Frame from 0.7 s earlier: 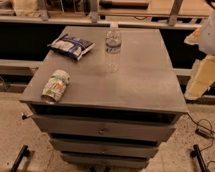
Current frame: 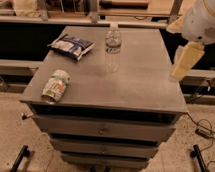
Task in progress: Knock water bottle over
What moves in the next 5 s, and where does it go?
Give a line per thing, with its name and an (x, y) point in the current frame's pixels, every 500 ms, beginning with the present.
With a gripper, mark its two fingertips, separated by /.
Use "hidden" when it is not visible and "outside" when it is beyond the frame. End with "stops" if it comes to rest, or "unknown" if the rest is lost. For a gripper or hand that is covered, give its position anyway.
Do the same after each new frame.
clear plastic water bottle: (113, 49) (113, 49) (113, 49) (113, 49) (113, 49) (113, 48) (113, 46) (117, 44) (119, 35) (121, 34) (125, 50)
robot gripper with yellow fingers: (173, 80)/(167, 30) (157, 66)/(153, 20) (145, 63)/(144, 22) (134, 64)/(138, 26) (116, 61)/(128, 27) (109, 56)/(121, 30) (106, 52)/(114, 39) (111, 51)/(115, 39) (113, 43)/(117, 32) (116, 43)/(118, 32) (121, 58)/(123, 47)

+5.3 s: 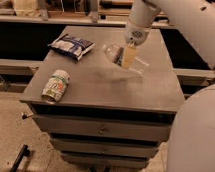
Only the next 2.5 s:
clear plastic water bottle: (127, 60) (124, 65) (122, 70) (121, 77) (121, 80) (121, 80)
robot gripper with yellow fingers: (125, 68)/(126, 57) (122, 72)/(124, 60) (120, 76)/(122, 63) (119, 78)/(122, 63) (120, 76)/(123, 58) (120, 74)/(122, 56)

